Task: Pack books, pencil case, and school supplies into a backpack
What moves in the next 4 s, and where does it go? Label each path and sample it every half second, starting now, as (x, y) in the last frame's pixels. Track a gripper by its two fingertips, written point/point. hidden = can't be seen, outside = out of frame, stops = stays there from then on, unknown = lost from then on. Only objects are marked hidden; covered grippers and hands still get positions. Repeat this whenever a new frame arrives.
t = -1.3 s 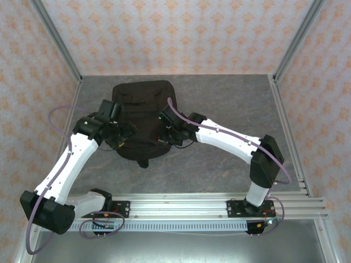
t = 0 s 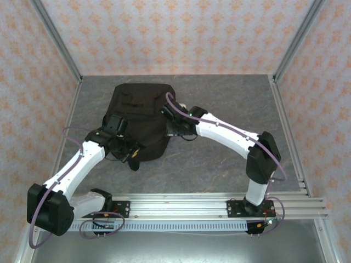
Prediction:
black backpack: (139, 122) (155, 124) (166, 126) (170, 129) stops
robot's left gripper: (136, 152)/(136, 152) (130, 153)/(145, 142) (114, 127)/(134, 121) (100, 123)/(120, 119) (100, 129)/(119, 125) (107, 123)/(126, 122) stops
robot's right gripper: (181, 122)/(181, 122) (202, 112)/(202, 112) (221, 127)/(231, 131) (227, 107)/(249, 114) (255, 112)/(272, 122) (257, 106)/(275, 117) (262, 125)/(279, 136) (248, 117)/(266, 124) (247, 118)/(266, 125)

